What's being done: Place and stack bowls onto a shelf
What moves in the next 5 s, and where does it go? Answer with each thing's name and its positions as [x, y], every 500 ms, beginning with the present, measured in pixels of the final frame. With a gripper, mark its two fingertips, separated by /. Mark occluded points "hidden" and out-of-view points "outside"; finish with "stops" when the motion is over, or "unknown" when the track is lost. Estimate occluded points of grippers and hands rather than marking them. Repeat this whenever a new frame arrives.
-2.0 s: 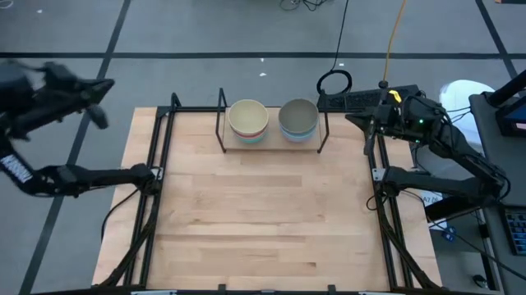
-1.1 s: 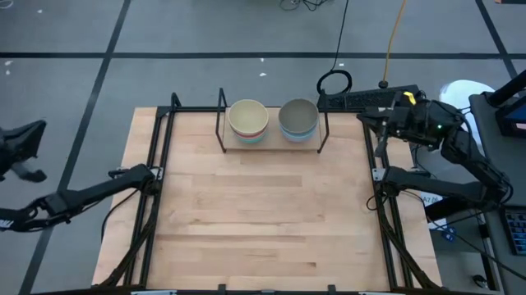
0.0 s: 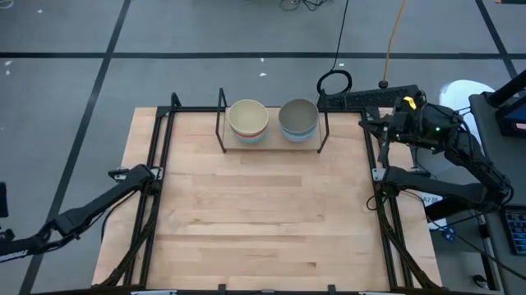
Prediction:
robot's left gripper: outside outside outside outside [8, 219]/[10, 221] [65, 168]/[67, 169] [115, 139]/[116, 141] [155, 123]/[156, 124] [175, 120]/[176, 121] [188, 126]/[189, 127] [191, 129]/[192, 130]
robot's right gripper: [357, 122]/[357, 122] [372, 129]/[372, 129] [374, 138]/[374, 138] [361, 139]/[361, 139] [353, 136]/[353, 136] [351, 136]/[351, 136] [340, 136]/[340, 136] [337, 139]/[337, 139] [336, 141]/[336, 141] [336, 141]/[336, 141] [333, 145]/[333, 145]

